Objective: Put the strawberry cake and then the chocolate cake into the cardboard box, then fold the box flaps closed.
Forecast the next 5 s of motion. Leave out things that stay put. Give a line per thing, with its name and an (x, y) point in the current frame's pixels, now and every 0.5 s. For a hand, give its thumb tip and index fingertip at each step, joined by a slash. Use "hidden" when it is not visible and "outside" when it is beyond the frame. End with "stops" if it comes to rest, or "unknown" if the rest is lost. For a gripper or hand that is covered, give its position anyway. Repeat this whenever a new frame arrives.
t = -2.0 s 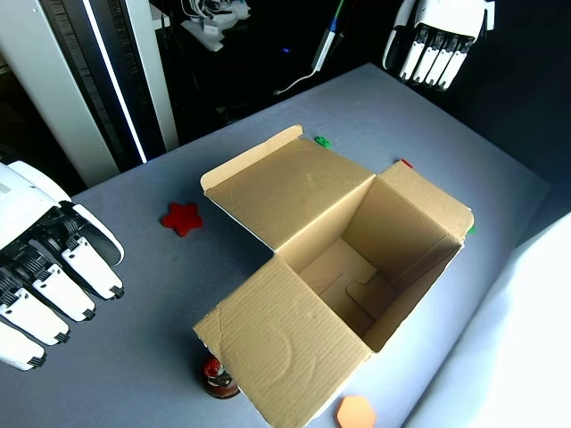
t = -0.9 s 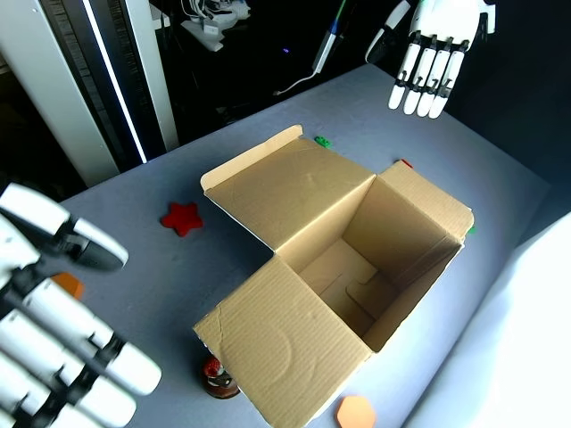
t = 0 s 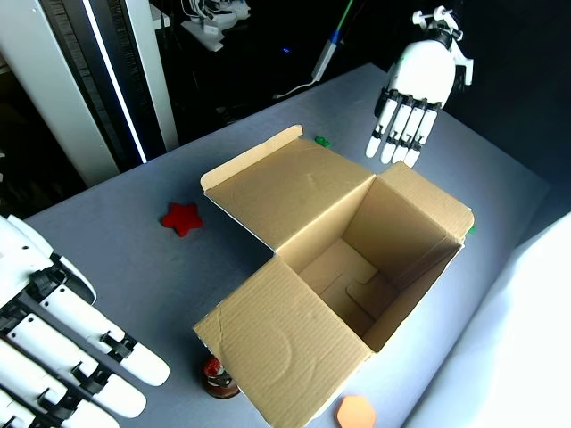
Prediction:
left robot hand: (93, 300)/(165, 378) (97, 298)/(169, 373) (98, 297)/(169, 373) (97, 298)/(170, 372) stops
right robot hand: (378, 114)/(369, 155) (374, 140)/(367, 178) (377, 161)/(373, 191) (379, 171)/(376, 200) (381, 182)/(379, 209) (387, 187)/(386, 211) (389, 189)/(389, 208) (388, 184)/(389, 201) (387, 177)/(388, 193) (407, 161)/(409, 176) (426, 140)/(426, 156)

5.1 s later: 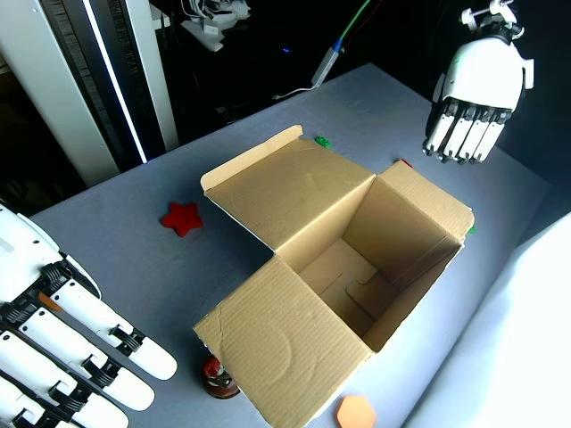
strawberry cake: hidden (450, 136) (438, 161) (427, 185) (365, 275) (339, 279) (336, 294) stops
left robot hand: (99, 298)/(173, 372) (97, 299)/(170, 374) (98, 298)/(170, 374) (98, 298)/(169, 375) (103, 296)/(173, 373) (117, 292)/(180, 383) (145, 317)/(210, 394) (196, 320)/(248, 397) (214, 327)/(263, 400) (214, 333)/(268, 403) (214, 341)/(239, 399)
right robot hand: (429, 136)/(429, 152) (431, 135)/(422, 152) (412, 156)/(393, 173) (393, 177)/(365, 193) (368, 226)/(339, 254) (395, 193)/(368, 251) (401, 144)/(407, 206) (400, 110)/(421, 173) (388, 98)/(412, 159) (365, 95)/(384, 154) (365, 110)/(388, 166)

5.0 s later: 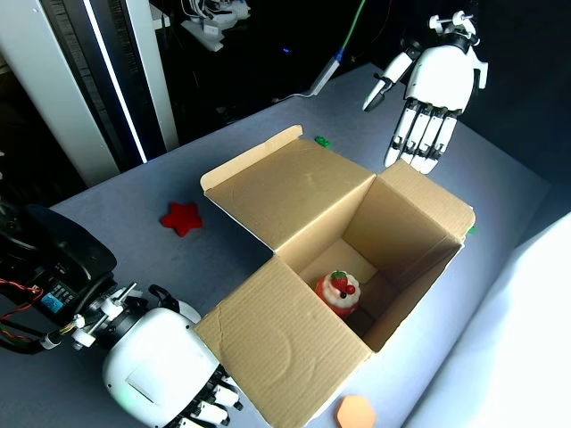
chocolate cake: hidden (202, 371) hidden hidden hidden hidden hidden hidden (309, 288) stops
left robot hand: (214, 341)/(239, 399) (200, 350)/(219, 388) (262, 302)/(285, 333) (324, 254)/(351, 278) (354, 225)/(394, 245) (335, 227)/(403, 244) (315, 229)/(411, 243) (245, 271)/(315, 312) (139, 339)/(147, 426) (146, 320)/(176, 417) (186, 291)/(220, 368)
right robot hand: (365, 110)/(388, 166) (368, 121)/(396, 169) (371, 123)/(400, 171) (373, 125)/(404, 172) (376, 126)/(411, 174) (381, 128)/(420, 175) (385, 129)/(429, 176) (388, 126)/(434, 173) (389, 121)/(437, 168) (374, 136)/(411, 202) (363, 154)/(394, 222)

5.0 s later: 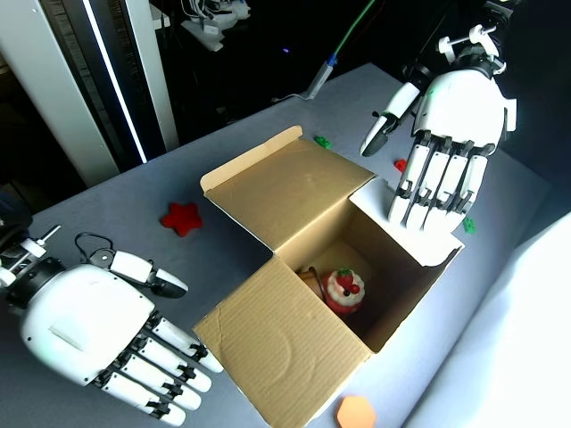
cardboard box: (330, 270) (332, 266) (333, 260) (334, 255) (335, 250) (335, 250) (346, 250) (363, 250) (366, 270) stops
left robot hand: (186, 291)/(220, 368) (227, 262)/(275, 366) (241, 240)/(297, 328) (256, 218)/(318, 291) (271, 196)/(340, 253) (197, 257)/(228, 396) (140, 286)/(160, 426) (131, 284)/(152, 426) (134, 282)/(152, 426) (143, 275)/(166, 426) (141, 276)/(162, 426)
right robot hand: (363, 154)/(394, 222) (352, 160)/(382, 226) (355, 148)/(380, 210) (357, 136)/(379, 193) (360, 124)/(377, 177) (319, 125)/(334, 164) (304, 113)/(318, 156) (306, 92)/(319, 150) (345, 136)/(364, 210) (356, 178)/(384, 255) (361, 153)/(388, 225)

